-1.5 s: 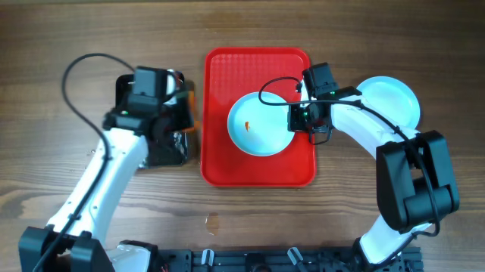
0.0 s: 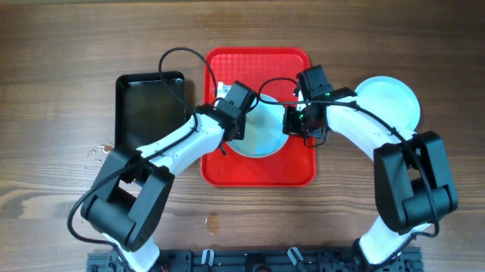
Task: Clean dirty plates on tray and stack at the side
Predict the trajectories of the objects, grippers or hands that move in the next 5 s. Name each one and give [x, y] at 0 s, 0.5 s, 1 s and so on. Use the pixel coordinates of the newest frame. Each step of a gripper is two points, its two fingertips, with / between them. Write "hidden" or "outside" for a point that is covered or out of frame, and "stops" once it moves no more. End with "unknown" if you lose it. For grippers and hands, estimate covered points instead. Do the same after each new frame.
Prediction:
light blue plate: [256, 125] [260, 125] [263, 120] [265, 106] [271, 101] [274, 101] [275, 102] [276, 101] [277, 101] [320, 97] [373, 92]
green and orange sponge: hidden hidden [160, 127] [154, 137] stops
robot's left gripper: [226, 124]/[226, 124] [192, 112]/[192, 112] [149, 130]/[149, 130] [137, 140]/[170, 126] stops
robot's right gripper: [289, 130]/[290, 130] [296, 125]/[296, 125] [296, 114]/[296, 114] [297, 94]/[297, 94] [300, 93]/[300, 93] [290, 99]/[290, 99] [295, 97]/[295, 97] [296, 95]/[297, 95] [296, 93]/[296, 93] [317, 95]/[318, 95] [410, 100]/[410, 101]

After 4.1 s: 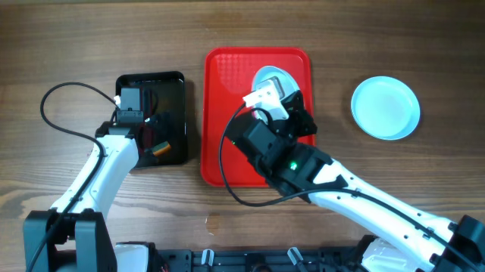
light blue plate: [277, 100] [330, 96] [383, 91] [386, 104] stops
robot's right gripper: [298, 93]/[299, 93] [329, 93]/[329, 93] [421, 107]/[422, 107] [406, 112]/[417, 126] [313, 102]/[331, 103] [284, 113]/[317, 112] [287, 107]/[318, 119] [332, 109]/[373, 101] [350, 131]/[389, 132] [345, 136]/[381, 137] [344, 137]/[380, 138]

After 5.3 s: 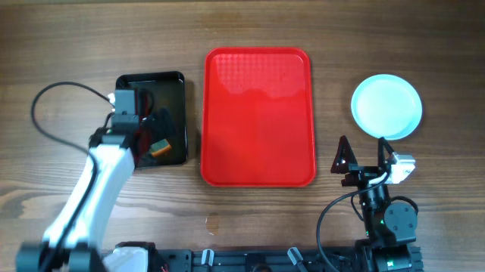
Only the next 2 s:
robot's left gripper: [134, 135]/[167, 121] [108, 130]/[146, 118] [108, 143]/[146, 136] [121, 147]/[157, 140] [121, 147]/[157, 140]

